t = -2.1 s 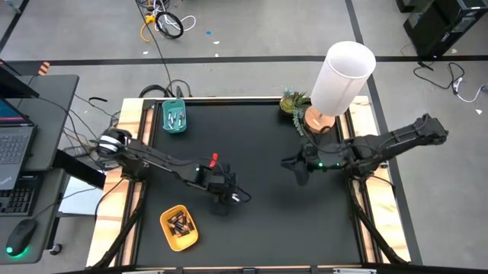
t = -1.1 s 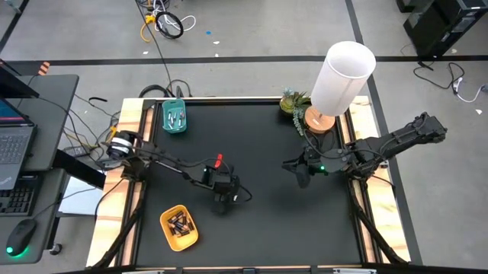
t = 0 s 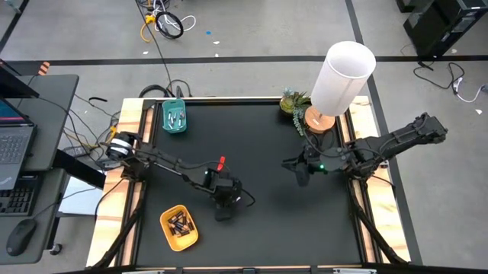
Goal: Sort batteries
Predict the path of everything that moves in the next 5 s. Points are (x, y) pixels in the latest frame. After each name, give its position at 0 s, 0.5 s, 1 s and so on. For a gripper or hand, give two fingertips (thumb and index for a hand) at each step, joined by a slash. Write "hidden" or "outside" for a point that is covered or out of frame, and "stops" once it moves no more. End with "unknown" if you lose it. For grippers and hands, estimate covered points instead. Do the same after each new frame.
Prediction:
left gripper: (232, 200)/(239, 196) (233, 200)/(239, 196) (234, 199)/(238, 196) (233, 195)/(237, 193) (220, 153)/(222, 150) (187, 123)/(189, 121) (175, 119)/(179, 117) (185, 128)/(190, 126) (199, 140)/(204, 136) (213, 151)/(218, 147) (221, 172)/(226, 167)

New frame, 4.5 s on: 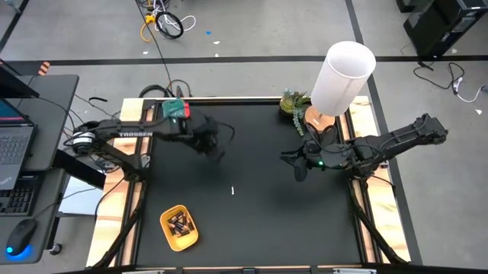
left gripper: (213, 151)/(218, 147) (221, 172)/(226, 167) (228, 189)/(233, 183) (230, 192)/(234, 185) (230, 193)/(234, 186) (231, 192)/(234, 187) (223, 180)/(225, 177) (194, 151)/(195, 148) (175, 125)/(175, 122) (177, 119)/(176, 116) (178, 119)/(176, 114)
right gripper: (281, 153)/(280, 158) (283, 161)/(282, 166) (285, 169)/(285, 174) (288, 176)/(288, 181) (290, 180)/(291, 185) (288, 178)/(290, 183) (286, 175)/(287, 181) (284, 170)/(285, 176) (273, 131)/(272, 138) (267, 113)/(266, 117) (266, 117)/(265, 120)

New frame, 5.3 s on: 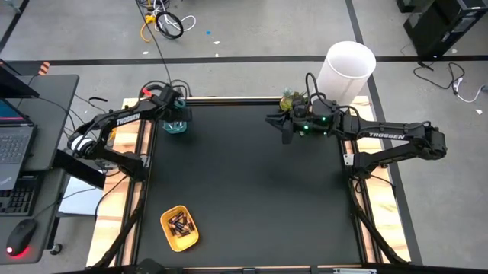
left gripper: (179, 119)/(175, 113) (196, 120)/(194, 115) (207, 125)/(206, 121) (208, 138)/(207, 134) (209, 151)/(208, 148) (206, 149)/(205, 146) (205, 152)/(204, 149) (204, 156)/(204, 153) (204, 160)/(204, 157) (198, 161)/(198, 158) (196, 156)/(196, 154)
right gripper: (266, 116)/(265, 119) (272, 112)/(271, 115) (280, 115)/(280, 118) (293, 128)/(293, 131) (307, 142)/(306, 145) (303, 149)/(303, 152) (305, 149)/(305, 152) (308, 148)/(308, 150) (311, 146)/(311, 148) (308, 148)/(307, 151) (306, 147)/(306, 150)

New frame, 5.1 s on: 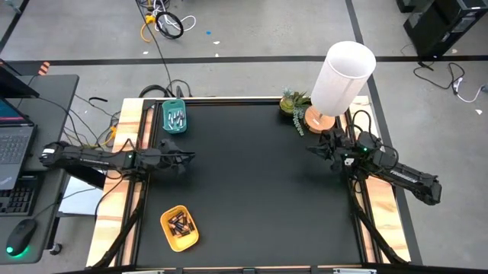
left gripper: (195, 155)/(195, 153) (192, 148)/(191, 146) stops
right gripper: (306, 147)/(306, 149) (306, 146)/(306, 148) (307, 159)/(306, 161) stops

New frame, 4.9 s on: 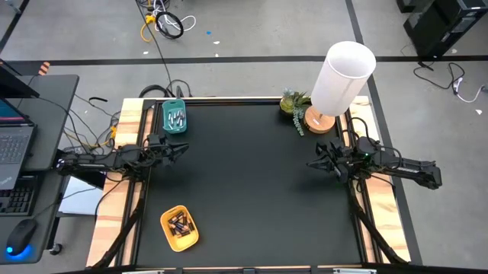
black-gloved hand: outside outside outside outside outside (4, 206)/(18, 196) (8, 230)/(25, 218) (8, 232)/(23, 221) (6, 232)/(19, 221) (7, 230)/(21, 218) (7, 230)/(23, 218)

